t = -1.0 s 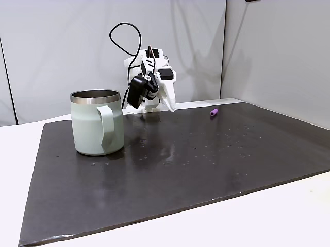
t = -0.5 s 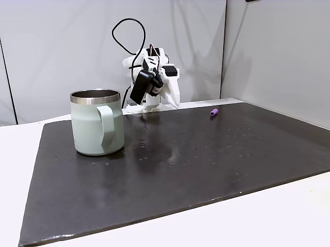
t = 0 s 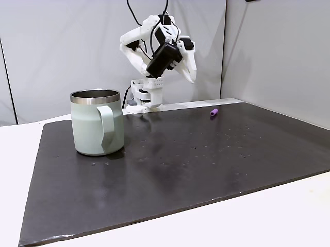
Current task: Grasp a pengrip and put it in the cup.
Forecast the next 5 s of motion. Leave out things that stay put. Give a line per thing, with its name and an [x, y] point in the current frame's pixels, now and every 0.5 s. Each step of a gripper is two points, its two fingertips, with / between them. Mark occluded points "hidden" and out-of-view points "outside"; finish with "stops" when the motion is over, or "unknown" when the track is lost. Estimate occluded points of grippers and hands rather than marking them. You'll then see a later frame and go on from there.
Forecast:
purple pen grip: [214, 112] [214, 112] [214, 112] [214, 112] [214, 112] [211, 111] [209, 111] [190, 94] [144, 70] [103, 74] [96, 75]
white robot gripper: [192, 83]/[194, 82] [203, 93]/[209, 92] [206, 99]/[219, 100] [209, 104]/[223, 105] [210, 108]/[224, 109] [209, 110]/[217, 111] [207, 111]/[212, 111] [188, 93]/[192, 94] [143, 69]/[146, 71] [102, 73]/[105, 76] [95, 73]/[99, 77]

